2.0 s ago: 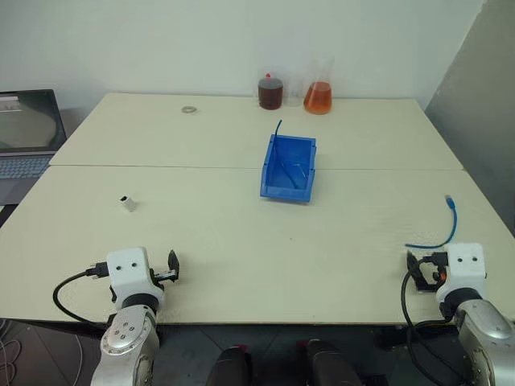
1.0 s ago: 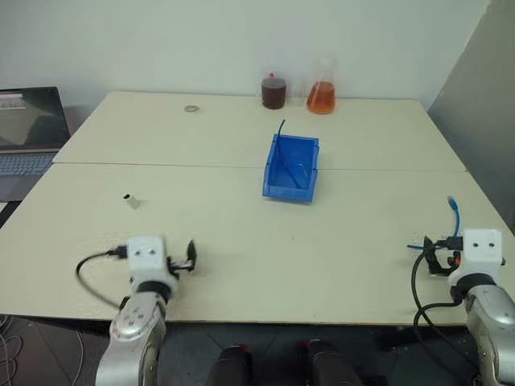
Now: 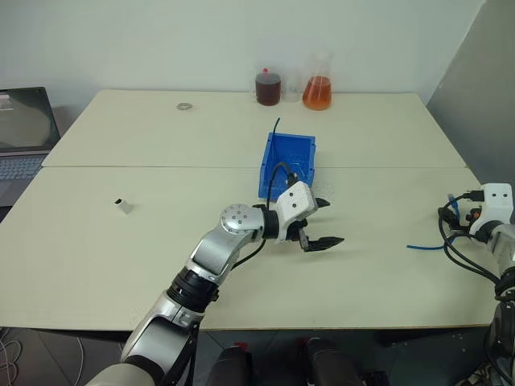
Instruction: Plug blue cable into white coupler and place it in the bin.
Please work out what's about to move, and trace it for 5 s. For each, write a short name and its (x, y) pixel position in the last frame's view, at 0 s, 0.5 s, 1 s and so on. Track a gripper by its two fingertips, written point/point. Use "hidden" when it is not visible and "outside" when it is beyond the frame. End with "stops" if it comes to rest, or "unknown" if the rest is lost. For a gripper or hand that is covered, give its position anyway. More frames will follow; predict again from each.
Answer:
blue ethernet cable: (445, 232) (448, 235) (447, 249) (315, 237) (273, 246) (273, 246) (273, 246) (273, 246) (273, 246) (272, 245) (278, 234)
left gripper: (331, 204)/(344, 239) (323, 208)/(336, 244) (297, 217)/(312, 255) (186, 271)/(222, 283) (160, 281)/(203, 280) (159, 273)/(200, 273) (119, 250)/(164, 245) (162, 223)/(194, 232) (222, 221)/(231, 247) (228, 226)/(229, 241) (230, 226)/(231, 231)
right gripper: (439, 209)/(472, 207) (447, 216)/(451, 212) (434, 225)/(436, 222) (287, 216)/(289, 212) (241, 232)/(242, 229) (240, 241)/(245, 223) (268, 225)/(280, 198) (282, 214)/(294, 188) (292, 219)/(306, 194) (296, 221)/(312, 197) (293, 214)/(308, 191)

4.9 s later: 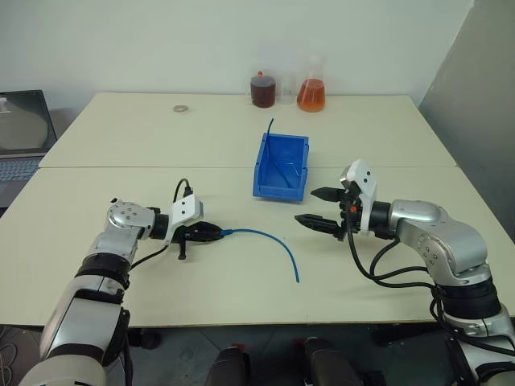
blue ethernet cable: (270, 243) (311, 200) (351, 157) (360, 153) (355, 156) (354, 154) (344, 154) (333, 154) stops
left gripper: (224, 230)/(224, 236) (254, 208)/(255, 214) (284, 187)/(285, 193) (290, 183)/(291, 188) (291, 185)/(295, 188) (290, 183)/(294, 187) (219, 212)/(243, 219) (126, 232)/(167, 229) (112, 220)/(149, 202) (106, 213)/(142, 193) (118, 209)/(134, 200)
right gripper: (295, 217)/(311, 192) (288, 203)/(299, 184) (281, 189)/(287, 175) (281, 186)/(284, 178) (283, 177)/(284, 174) (283, 175)/(284, 172) (279, 172)/(281, 169) (272, 174)/(274, 170) stops

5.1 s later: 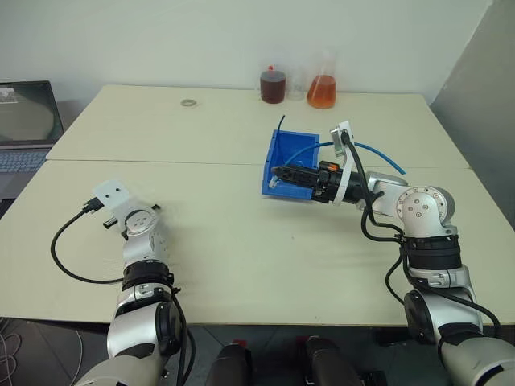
blue ethernet cable: (332, 152) (329, 160) (325, 168) (319, 186) (310, 205) (308, 208) (306, 210) (306, 211) (302, 217) (312, 192) (330, 147)
white coupler: hidden hidden (257, 251) (260, 250) (264, 249) (263, 250) (262, 250) (262, 250) (262, 250) (264, 226) (269, 185)
left gripper: (121, 208)/(132, 201) (178, 225)/(187, 225) (235, 241)/(241, 250) (261, 247)/(266, 258) (265, 246)/(270, 257) (265, 246)/(270, 257) (264, 246)/(269, 257) (264, 246)/(269, 257) (263, 246)/(268, 257) (253, 231)/(262, 248) (237, 205)/(254, 233)
right gripper: (270, 171)/(272, 168) (268, 186)/(270, 182) (266, 201)/(268, 196) (263, 222)/(265, 215) (259, 238)/(260, 230) (258, 240)/(258, 233) (257, 242)/(256, 235) (256, 242)/(257, 235) (255, 243)/(255, 235) (259, 217)/(260, 210) (268, 172)/(269, 166)

